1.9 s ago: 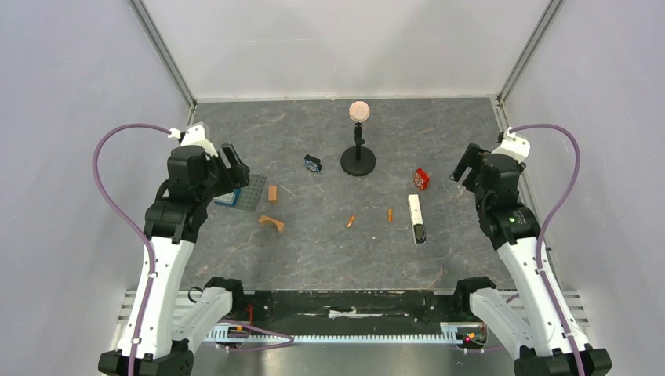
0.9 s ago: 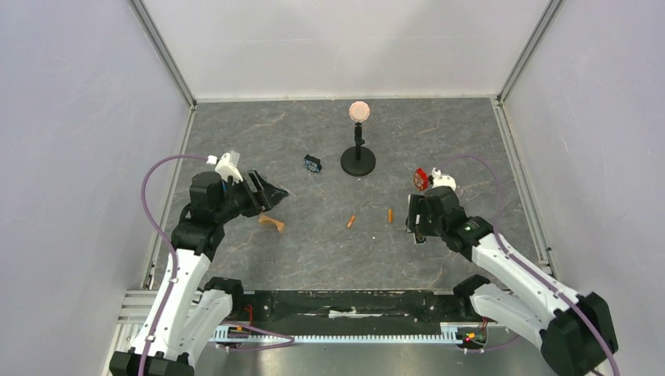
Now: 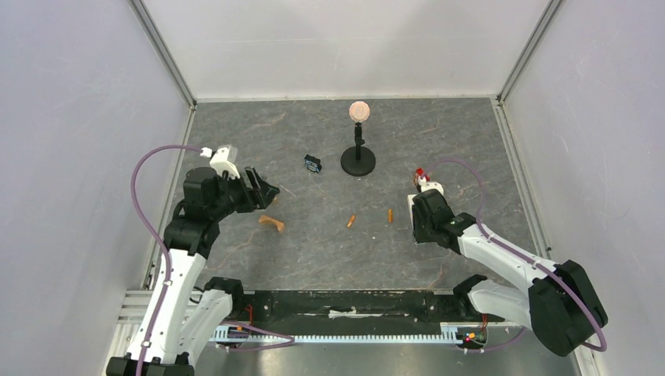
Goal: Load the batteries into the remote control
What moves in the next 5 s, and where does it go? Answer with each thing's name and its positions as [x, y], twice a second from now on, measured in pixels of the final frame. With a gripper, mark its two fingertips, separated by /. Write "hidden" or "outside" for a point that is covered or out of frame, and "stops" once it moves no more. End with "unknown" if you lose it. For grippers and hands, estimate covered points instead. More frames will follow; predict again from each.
white remote control: [416, 219] [399, 221] [372, 223] [355, 208] [353, 207] [352, 208] [352, 208] [343, 198] [340, 196] [336, 202] [344, 207]
white battery cover: hidden [393, 222] [369, 224] [353, 208] [352, 207] [351, 208] [351, 208] [342, 198] [339, 196] [336, 202] [344, 208]
robot's left gripper: [259, 192]/[277, 189] [285, 193]/[298, 196] [326, 216]/[337, 220] [332, 203]/[339, 204] [345, 194]/[348, 192] [349, 189]/[350, 189] [351, 190]/[350, 189] [337, 184]/[337, 181] [335, 186]/[335, 182] [331, 189]/[330, 185] [317, 205]/[324, 200]
robot's right gripper: [416, 233]/[424, 233] [405, 234]/[412, 232] [381, 239]/[386, 236] [365, 226]/[367, 224] [363, 223]/[364, 221] [363, 227]/[363, 225] [363, 226]/[363, 224] [344, 225]/[350, 225] [341, 217]/[345, 221] [344, 211]/[346, 213] [350, 218]/[355, 219]

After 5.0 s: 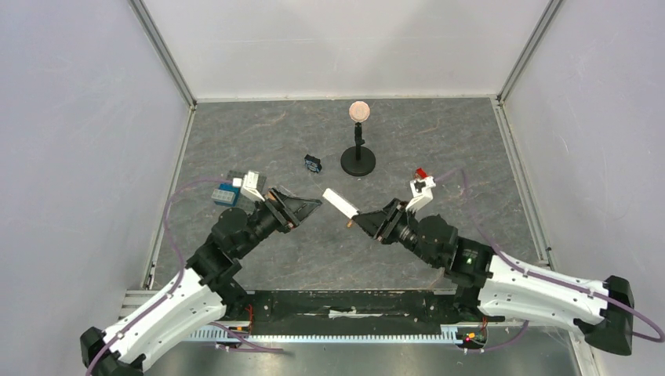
white remote control: [346, 208] [349, 208] [344, 226] [338, 235] [336, 238] [341, 233] [348, 210] [343, 189] [342, 186] [342, 189] [344, 197]
white battery cover: [346, 209] [350, 209] [346, 227] [339, 235] [336, 238] [341, 233] [348, 212] [343, 190] [343, 187] [342, 190] [344, 198]
robot's left gripper: [311, 205]/[320, 200] [307, 191]/[324, 201] [333, 220]/[339, 238] [341, 226]/[343, 245] [346, 230]/[345, 243] [350, 230]/[349, 238] [351, 205]/[353, 209] [346, 182]/[347, 184] [345, 179]/[346, 181] [345, 183]/[346, 187] [318, 186]/[326, 208]
robot's right gripper: [355, 216]/[360, 217] [362, 207]/[369, 200] [358, 231]/[361, 221] [352, 237]/[353, 227] [350, 239]/[351, 229] [344, 240]/[349, 210] [362, 212]/[380, 183] [338, 216]/[354, 197] [328, 213]/[334, 203] [328, 216]/[331, 210] [349, 227]/[353, 216]

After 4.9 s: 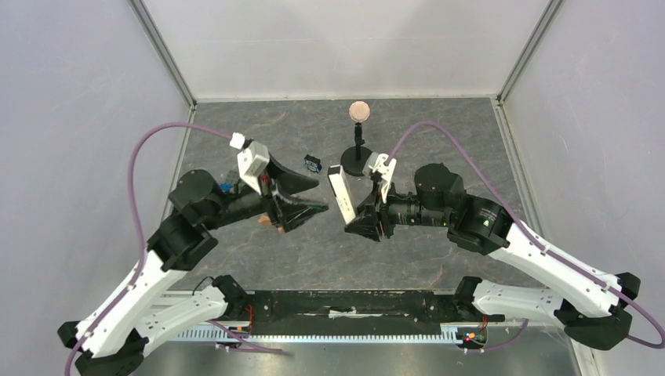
white remote control: [344, 197] [349, 195] [345, 209] [342, 218] [339, 219] [339, 215] [339, 214] [339, 212] [340, 213] [337, 218] [334, 223]
white battery cover: [343, 198] [349, 196] [346, 210] [343, 219] [340, 220] [340, 215] [340, 214] [341, 212] [343, 213] [340, 218] [337, 223]
robot's left gripper: [322, 183]/[330, 203] [324, 194]/[329, 217] [323, 200]/[325, 225] [331, 204]/[331, 229] [331, 208]/[331, 229] [334, 205]/[334, 221] [334, 209]/[334, 220] [335, 208]/[337, 218] [330, 205]/[333, 215] [326, 214]/[327, 225] [324, 217]/[325, 228]
robot's right gripper: [345, 225]/[349, 215] [360, 214]/[364, 202] [360, 223]/[363, 211] [358, 232]/[360, 220] [358, 232]/[360, 220] [357, 229]/[359, 217] [357, 228]/[359, 216] [355, 238]/[362, 212] [351, 229]/[373, 203] [348, 220]/[365, 216] [349, 219]/[360, 218]

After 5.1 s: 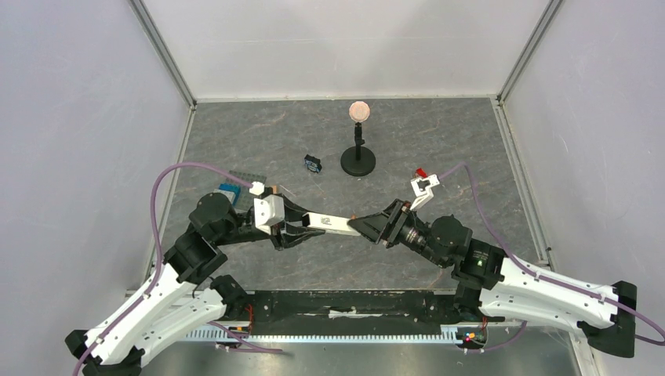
white remote control: [334, 224] [334, 224] [334, 222] [335, 220] [334, 210] [322, 203] [310, 196] [310, 196] [312, 202] [332, 229] [337, 257]
white battery cover: [337, 224] [336, 224] [337, 222] [339, 220] [344, 212] [349, 203] [370, 206] [398, 205] [392, 205] stops
robot's left gripper: [324, 217]/[325, 228] [322, 217]/[324, 228] [323, 215]/[325, 226] [323, 215]/[325, 226] [324, 206]/[327, 216] [315, 200]/[321, 207] [304, 194]/[311, 199] [303, 196]/[310, 201] [304, 200]/[310, 205] [323, 224]/[326, 232] [328, 248]/[326, 259]
robot's right gripper: [350, 220]/[358, 220] [355, 220]/[359, 220] [357, 217]/[360, 218] [361, 214]/[363, 215] [367, 209]/[369, 210] [377, 201]/[377, 201] [390, 206]/[390, 206] [414, 198]/[414, 198] [407, 195]/[426, 202] [367, 215]/[379, 202] [360, 258]/[354, 237]

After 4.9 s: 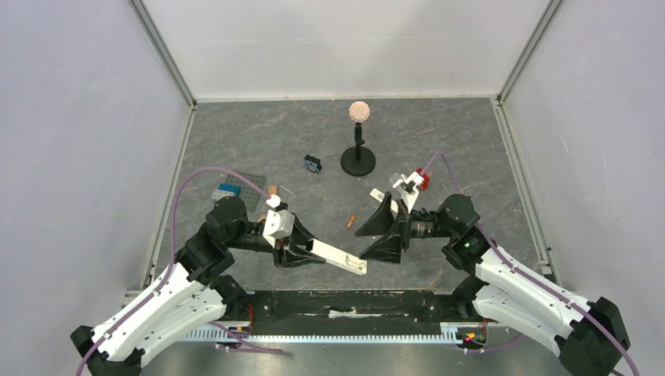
white remote control: [337, 257] [339, 264] [338, 266] [335, 257] [334, 242] [333, 229] [333, 216] [331, 213] [310, 213] [300, 215] [295, 215]
robot's left gripper: [327, 248]/[326, 258] [330, 253]/[326, 264] [328, 254]/[324, 265] [327, 223]/[327, 252] [305, 189]/[320, 202] [306, 189]/[318, 189] [328, 197]/[335, 196] [331, 199]/[333, 199] [309, 199]/[313, 201] [298, 201]/[302, 202] [295, 203]/[299, 204]
robot's right gripper: [360, 255]/[355, 234] [353, 272]/[347, 257] [348, 271]/[346, 268] [345, 265]/[344, 261] [342, 246]/[343, 243] [343, 227]/[345, 225] [339, 223]/[340, 222] [336, 225]/[340, 222] [345, 217]/[356, 213] [354, 219]/[366, 219] [347, 218]/[359, 218]

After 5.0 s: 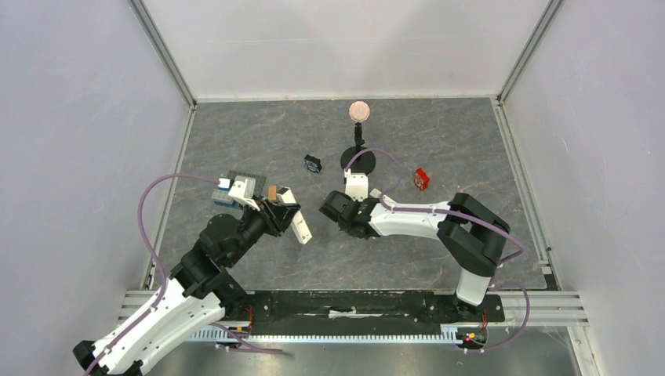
white remote control: [295, 215] [286, 215] [283, 217] [283, 218] [294, 221] [321, 217] [332, 211] stops
robot's left gripper: [293, 202]/[298, 203] [282, 202]/[287, 202] [282, 205]/[286, 206] [282, 205]/[287, 206] [289, 207]/[294, 208] [324, 204]/[327, 206] [334, 197]/[335, 198] stops
robot's right gripper: [348, 218]/[359, 218] [349, 219]/[355, 219] [349, 218]/[354, 218] [348, 215]/[349, 215] [347, 221]/[348, 220] [345, 225]/[346, 224] [345, 221]/[345, 220] [340, 214]/[341, 213] [337, 219]/[338, 217] stops

